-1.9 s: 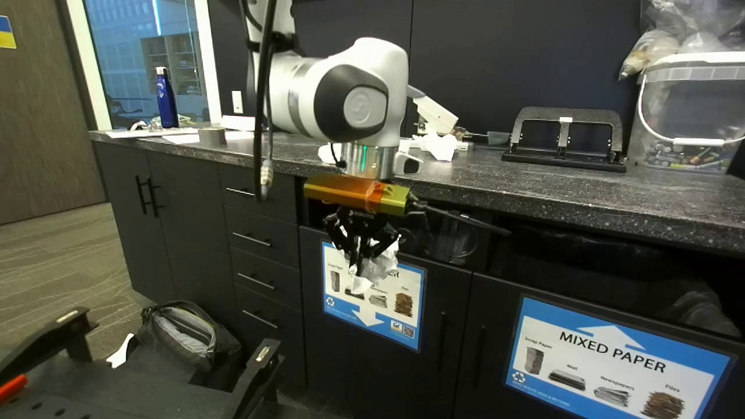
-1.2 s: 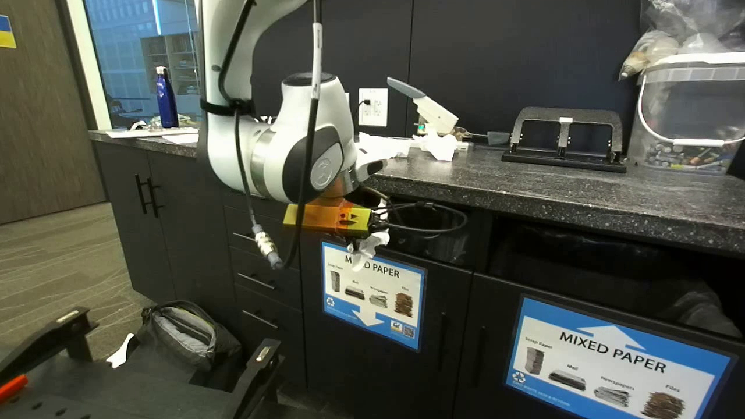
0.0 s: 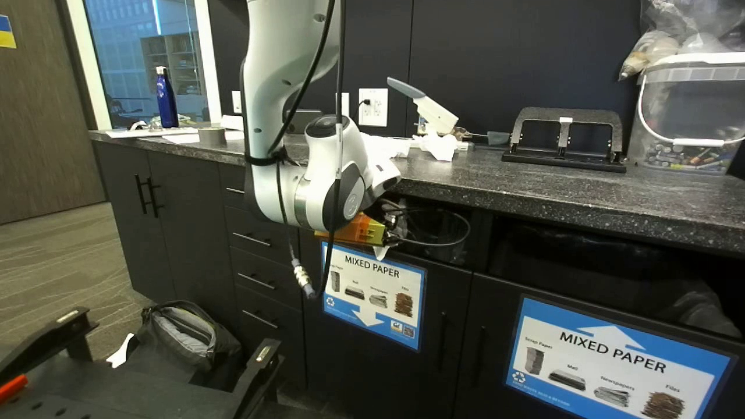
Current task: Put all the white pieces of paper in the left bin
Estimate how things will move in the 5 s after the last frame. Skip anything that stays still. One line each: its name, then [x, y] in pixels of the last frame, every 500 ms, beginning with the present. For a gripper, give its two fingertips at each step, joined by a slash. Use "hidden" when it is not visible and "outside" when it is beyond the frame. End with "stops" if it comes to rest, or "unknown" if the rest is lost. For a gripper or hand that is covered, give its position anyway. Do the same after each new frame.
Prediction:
gripper: [377, 237]/[373, 237] [384, 234]/[380, 234] [399, 238]/[378, 236] [394, 235]/[361, 231] [374, 224]/[337, 218] [335, 180]/[293, 171] [389, 121]/[349, 116] [429, 126]/[393, 124] [462, 138]/[428, 139] [465, 147]/[433, 147] [458, 149]/[426, 148]

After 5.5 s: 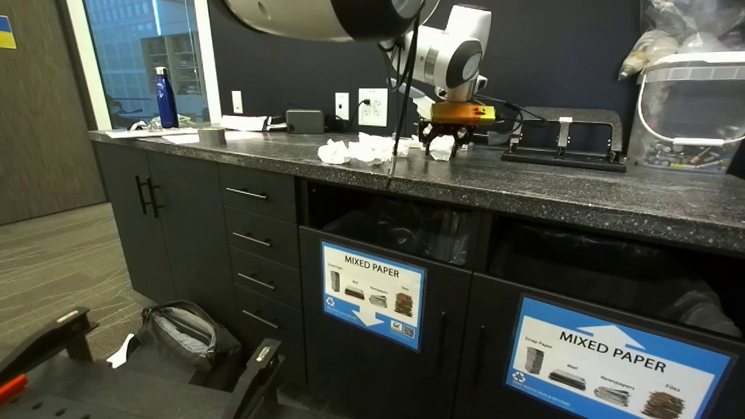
crumpled white paper: [438, 145] [442, 145] [456, 148] [473, 153] [463, 156] [447, 159] [427, 164] [384, 182] [352, 203] [342, 228] [343, 237]
gripper: [454, 155]/[428, 154] [448, 155]/[440, 155] [460, 156]/[455, 157] [483, 163]/[478, 164] [482, 170]/[476, 170] [470, 168]/[463, 166] [450, 166]/[443, 163] [403, 175]/[394, 170] [362, 205]/[353, 200] [350, 250]/[342, 248] [341, 265]/[335, 265]

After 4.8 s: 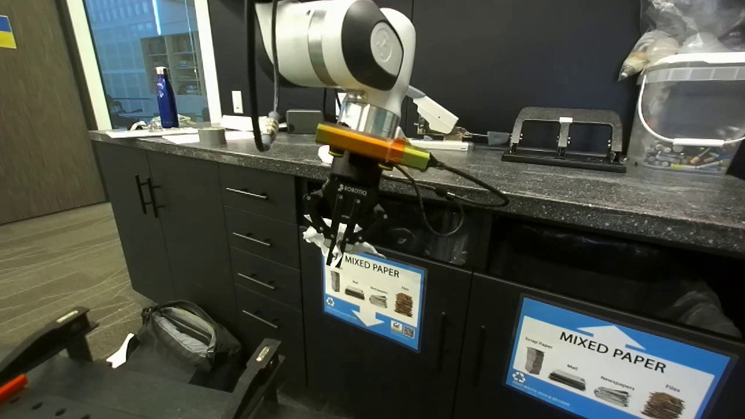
crumpled white paper: [338, 241] [351, 231] [364, 222] [375, 213] [374, 210] [386, 213] [400, 217] hidden hidden hidden hidden
gripper: [338, 265]/[333, 263] [347, 254]/[342, 254] [350, 242]/[346, 242] [356, 245]/[352, 244] [360, 240]/[355, 239] [374, 238]/[370, 238] [392, 237]/[388, 237] [401, 238]/[396, 238] [409, 239]/[386, 237] [397, 237]/[363, 233] [369, 205]/[329, 201]

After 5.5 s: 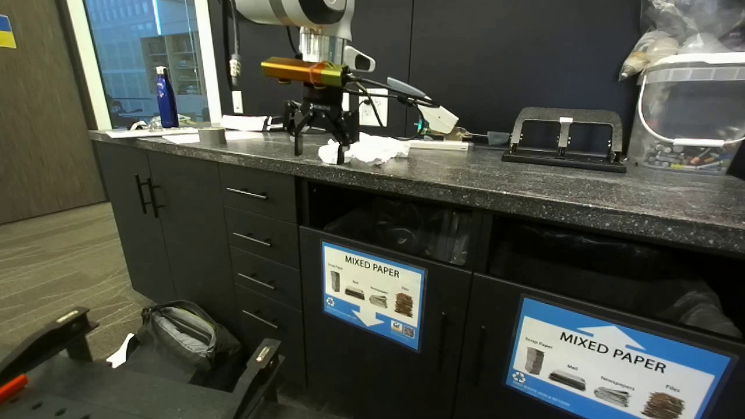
crumpled white paper: [347, 152] [351, 152] [354, 152] [358, 152] [362, 149] [363, 148] [369, 148] [380, 149] [384, 153] [368, 167] [354, 183]
gripper: [341, 163]/[302, 156] [347, 145]/[311, 139] [359, 152]/[325, 147] [375, 157]/[341, 157] [381, 148]/[348, 151] [380, 140]/[347, 145] [387, 149]/[354, 152] [395, 159]/[376, 159] [392, 165]/[389, 165] [386, 181]/[381, 180] [361, 201]/[356, 200]

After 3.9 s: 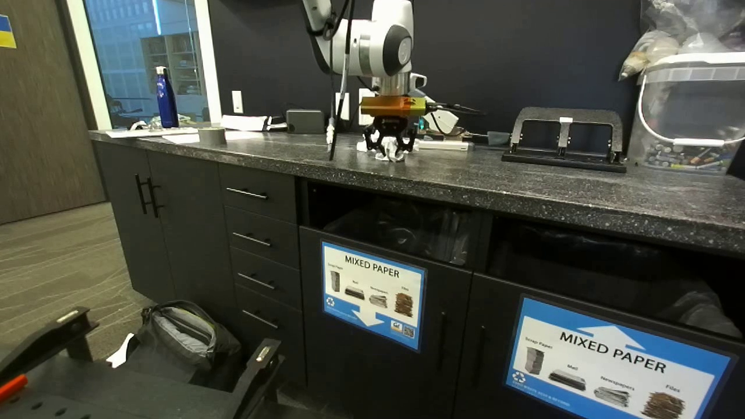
crumpled white paper: [388, 149] [372, 163] [357, 177] [350, 204] [343, 232] [351, 233] [371, 220] [381, 215] [385, 219] [386, 225] [384, 232]
gripper: [393, 161]/[387, 161] [390, 176]/[386, 176] [366, 197]/[362, 196] [345, 223]/[340, 222] [346, 246]/[342, 244] [348, 239]/[344, 238] [362, 228]/[358, 227] [372, 223]/[368, 223] [386, 225]/[363, 224] [395, 229]/[362, 227] [402, 239]/[368, 240]

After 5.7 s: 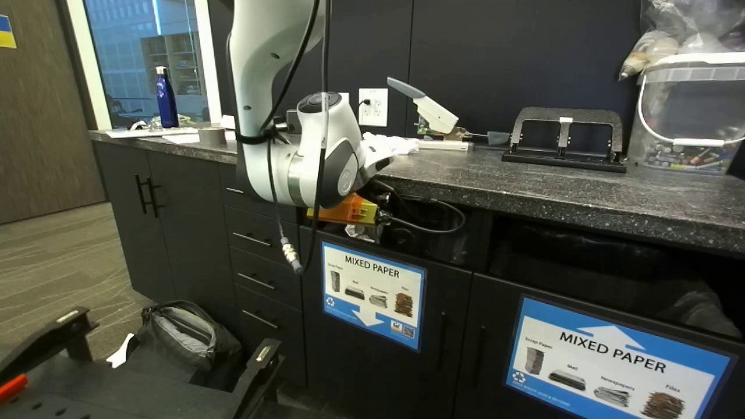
gripper: [384, 221]/[351, 217] [392, 233]/[357, 230] [369, 203]/[330, 201] [346, 144]/[308, 139] [360, 147]/[329, 138] [374, 137]/[348, 127] [376, 141]/[354, 130] [384, 147]/[363, 140] [384, 149]/[375, 147] [384, 149]/[381, 149] [384, 152]/[380, 152]

